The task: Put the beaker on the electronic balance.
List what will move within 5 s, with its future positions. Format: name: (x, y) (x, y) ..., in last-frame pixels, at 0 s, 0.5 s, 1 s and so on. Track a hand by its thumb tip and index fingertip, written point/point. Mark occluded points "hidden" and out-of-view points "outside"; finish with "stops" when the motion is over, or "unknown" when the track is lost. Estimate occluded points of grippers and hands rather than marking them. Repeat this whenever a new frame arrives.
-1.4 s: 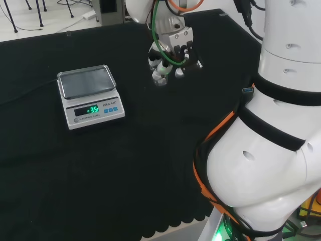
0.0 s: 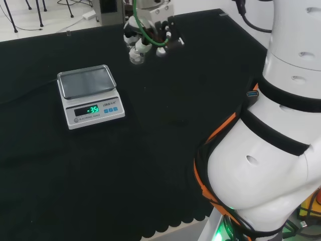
clear glass beaker: (135, 50) (120, 52) (105, 55) (92, 62) (88, 69) (89, 72) (90, 73) stops
white five-fingered robot hand: (133, 55)/(128, 44) (119, 58)/(113, 47) (104, 61)/(98, 51) (91, 67)/(86, 58) (87, 75)/(82, 65) (87, 76)/(82, 68) (87, 78)/(81, 69) (87, 80)/(81, 70) (89, 80)/(81, 68) (91, 80)/(81, 63) (90, 74)/(78, 53)

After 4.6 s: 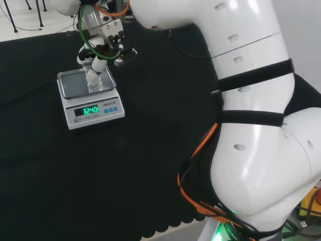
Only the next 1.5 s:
white five-fingered robot hand: (91, 80)/(81, 62) (89, 73)/(77, 51) (88, 67)/(76, 43) (99, 54)/(88, 33)

